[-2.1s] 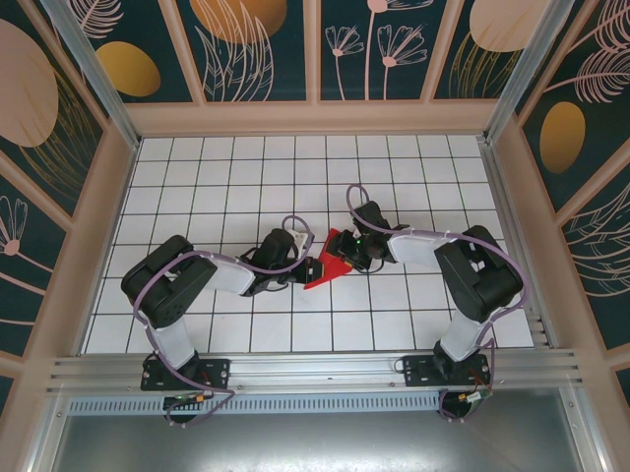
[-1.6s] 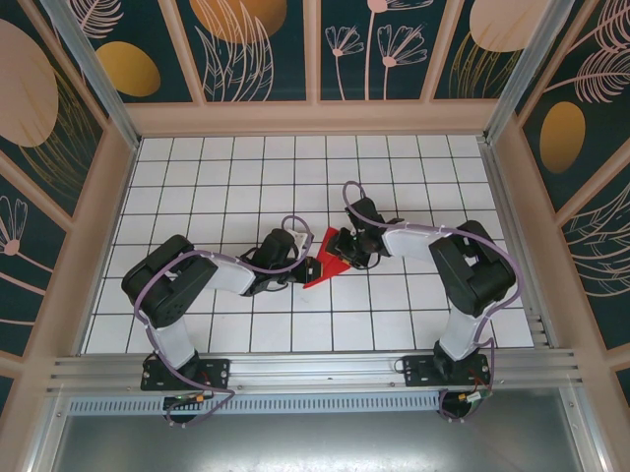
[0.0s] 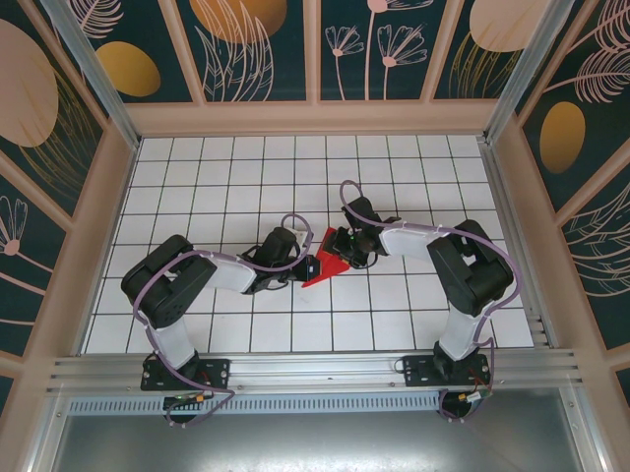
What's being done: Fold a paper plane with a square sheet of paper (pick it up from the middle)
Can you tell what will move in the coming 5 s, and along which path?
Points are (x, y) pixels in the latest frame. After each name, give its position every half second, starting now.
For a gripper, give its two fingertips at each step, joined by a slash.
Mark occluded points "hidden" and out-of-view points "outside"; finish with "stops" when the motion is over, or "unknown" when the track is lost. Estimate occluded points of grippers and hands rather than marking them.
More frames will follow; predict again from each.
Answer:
robot's right gripper: (329, 254)/(342, 262) (328, 250)/(341, 258) (330, 237)/(332, 238) (325, 251)/(325, 251) (332, 249)/(333, 249) (328, 254)/(329, 254) (328, 258)/(328, 258) (336, 243)/(336, 243) (329, 251)/(329, 251) (360, 232)/(360, 232) (327, 254)/(327, 254)

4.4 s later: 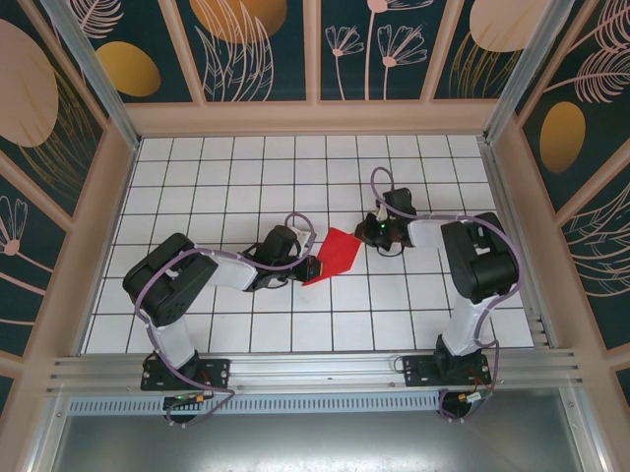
robot's left gripper: (320, 269)/(320, 269) (320, 269)/(320, 269) (320, 269)/(320, 269) (316, 270)/(317, 270) (311, 277)/(312, 276) (309, 279)/(310, 279) (312, 269)/(313, 269) (313, 274)/(315, 274) (309, 277)/(310, 277) (297, 287)/(298, 286) (308, 273)/(309, 273)
robot's right gripper: (356, 235)/(357, 235) (330, 246)/(331, 246) (328, 259)/(328, 259) stops

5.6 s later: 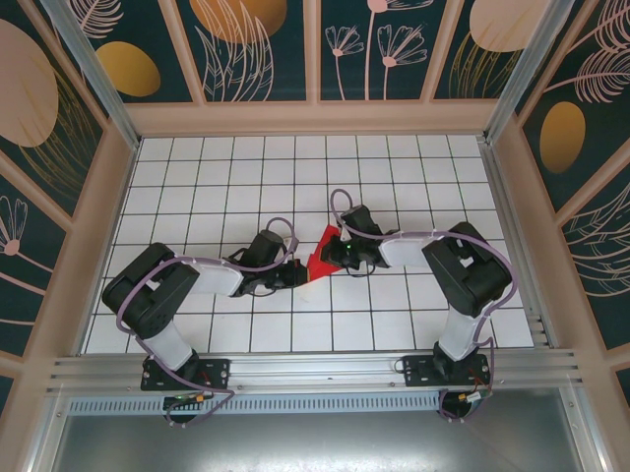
red folded paper: (331, 253) (330, 253) (330, 253) (329, 253) (329, 253) (329, 253) (328, 253) (328, 253) (325, 250) (325, 237) (320, 213)
robot's left gripper: (307, 277)/(307, 277) (305, 277)/(306, 277) (306, 275)/(307, 275) (305, 276)/(306, 276) (303, 270)/(312, 269) (286, 235)/(314, 232) (266, 240)/(295, 232) (265, 240)/(293, 232) (262, 245)/(290, 236) (263, 244)/(288, 235) (286, 239)/(301, 231)
robot's right gripper: (322, 258)/(323, 259) (314, 266)/(315, 266) (314, 266)/(314, 266) (330, 252)/(330, 252) (356, 219)/(362, 222) (343, 236)/(356, 248) (332, 244)/(342, 254) (325, 243)/(332, 251) (315, 246)/(321, 252) (316, 243)/(317, 244) (316, 214)/(316, 215)

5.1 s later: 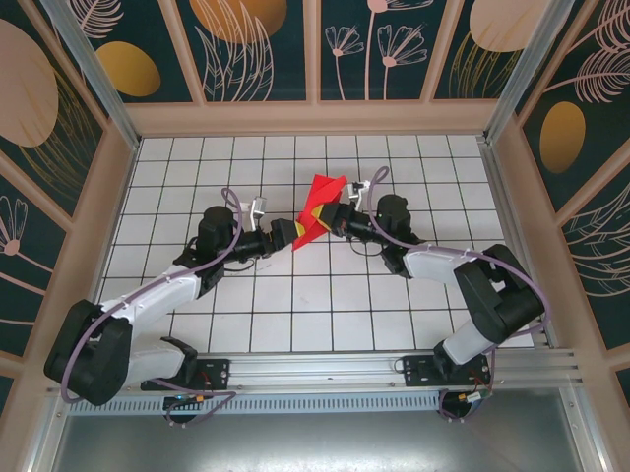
red folded paper: (318, 209) (305, 213) (305, 214) (283, 209) hidden (274, 236) (273, 235) (275, 238) (291, 249) (299, 254) (300, 254)
robot's left gripper: (289, 239)/(303, 230) (293, 233)/(301, 225) (292, 226)/(294, 225) (278, 221)/(279, 221) (242, 225)/(243, 225) (262, 232)/(285, 232) (226, 235)/(256, 223) (214, 242)/(242, 226) (225, 244)/(252, 229) (240, 254)/(264, 239) (254, 253)/(275, 240)
robot's right gripper: (313, 212)/(313, 212) (299, 215)/(300, 216) (298, 215)/(299, 218) (315, 213)/(323, 221) (341, 221)/(355, 231) (345, 224)/(357, 232) (285, 242)/(289, 243) (269, 253)/(273, 253) (303, 273)/(307, 272) (303, 256)/(315, 259) (302, 262)/(312, 266)

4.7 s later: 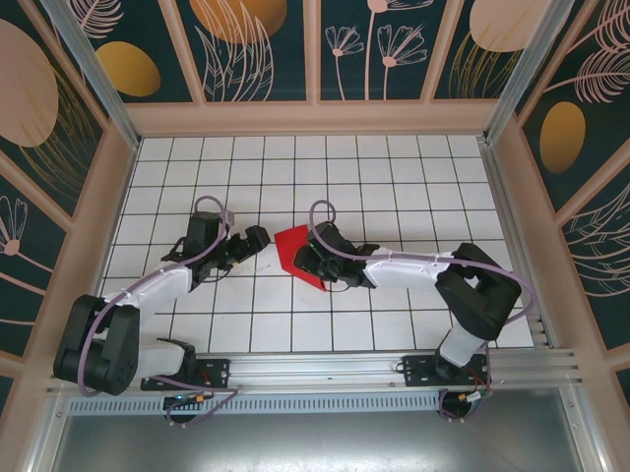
red folded paper: (299, 254) (302, 255) (305, 257) (305, 257) (305, 257) (305, 257) (306, 257) (307, 257) (306, 257) (306, 257) (312, 257)
robot's left gripper: (245, 253)/(268, 238) (261, 257)/(280, 243) (272, 265)/(286, 254) (279, 271)/(288, 264) (286, 270)/(291, 265) (292, 269)/(296, 264) (296, 264)/(297, 264) (297, 263)/(297, 262) (296, 263)/(297, 262) (297, 263)/(297, 262) (285, 253)/(292, 245)
robot's right gripper: (300, 259)/(310, 264) (309, 266)/(317, 271) (312, 266)/(320, 271) (312, 266)/(319, 271) (312, 266)/(319, 271) (312, 266)/(319, 272) (308, 264)/(318, 271) (308, 268)/(325, 266) (299, 270)/(313, 264) (308, 270)/(316, 266) (316, 271)/(318, 270)

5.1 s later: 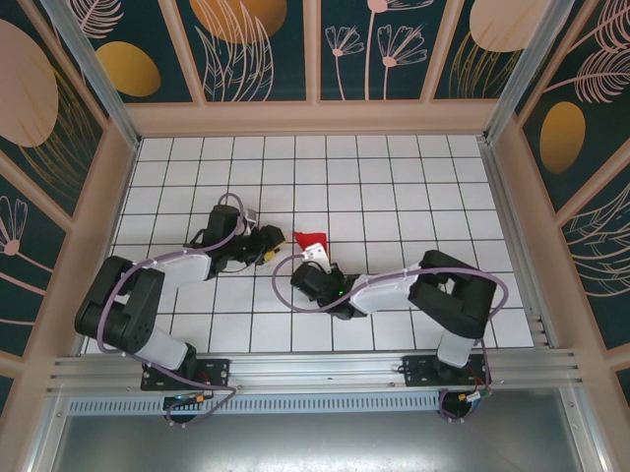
robot's left gripper: (279, 249)/(287, 240) (273, 256)/(282, 245) (289, 258)/(295, 252) (297, 261)/(302, 256) (300, 262)/(304, 258) (302, 267)/(306, 263) stops
robot's right gripper: (317, 270)/(319, 270) (317, 265)/(318, 265) (318, 271)/(319, 271) (315, 270)/(316, 270) (315, 276)/(315, 276) (314, 277)/(314, 277) (312, 277)/(312, 277) (310, 276)/(312, 276) (308, 277)/(313, 277) (313, 280)/(317, 281) (316, 284)/(318, 285)

